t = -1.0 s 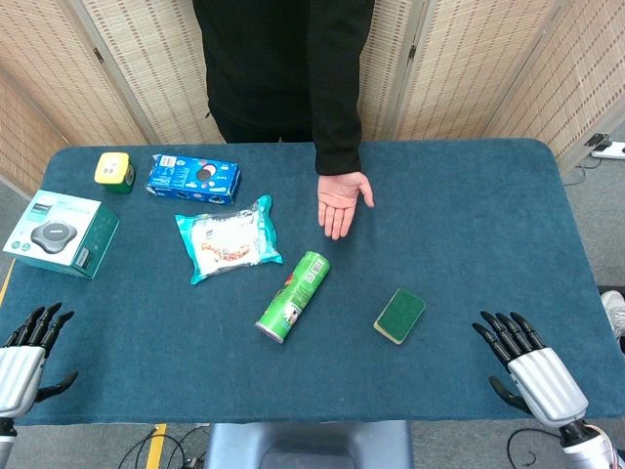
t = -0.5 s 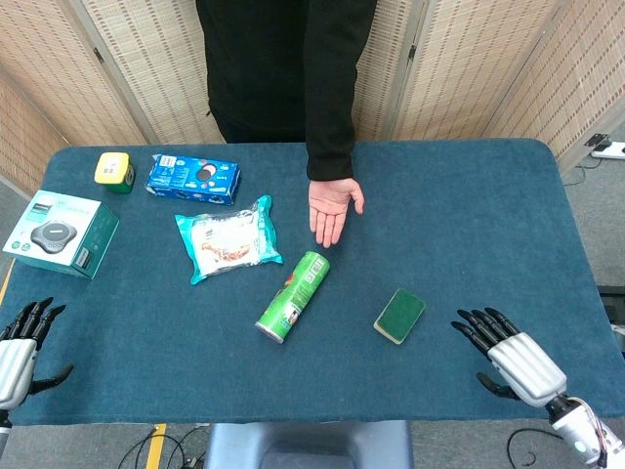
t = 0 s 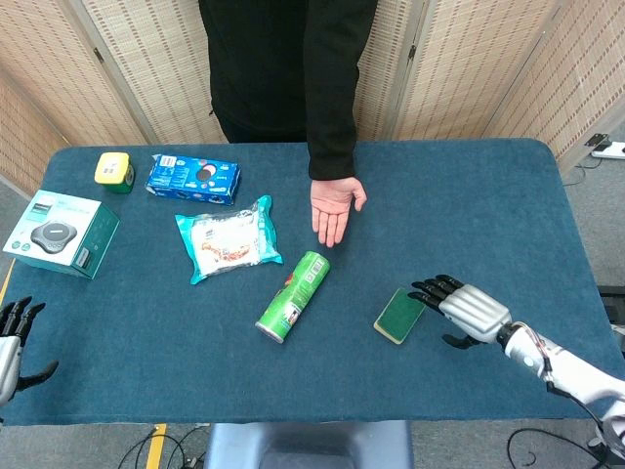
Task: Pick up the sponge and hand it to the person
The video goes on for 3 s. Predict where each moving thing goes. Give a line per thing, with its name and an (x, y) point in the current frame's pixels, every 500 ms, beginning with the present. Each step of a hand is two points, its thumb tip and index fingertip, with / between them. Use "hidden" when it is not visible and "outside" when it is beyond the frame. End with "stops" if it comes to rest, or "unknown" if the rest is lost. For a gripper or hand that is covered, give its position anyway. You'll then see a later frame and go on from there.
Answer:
green and yellow sponge: (399, 316) (399, 316) (399, 316) (397, 315) (368, 276) (342, 232) (350, 232)
left robot hand: (58, 362)/(45, 304) (50, 361)/(35, 303) (48, 358)/(32, 300) (47, 358)/(31, 300) (58, 357)/(46, 299) (52, 360)/(38, 301) (51, 361)/(38, 301)
right robot hand: (442, 337)/(408, 294) (421, 327)/(386, 291) (417, 333)/(381, 300) (411, 324)/(383, 301) (384, 284)/(356, 256) (356, 244)/(331, 213) (370, 256)/(338, 207)
human hand: (357, 210)/(338, 242) (374, 208)/(340, 243) (381, 208)/(346, 245) (384, 212)/(348, 248) (386, 217)/(348, 254) stops

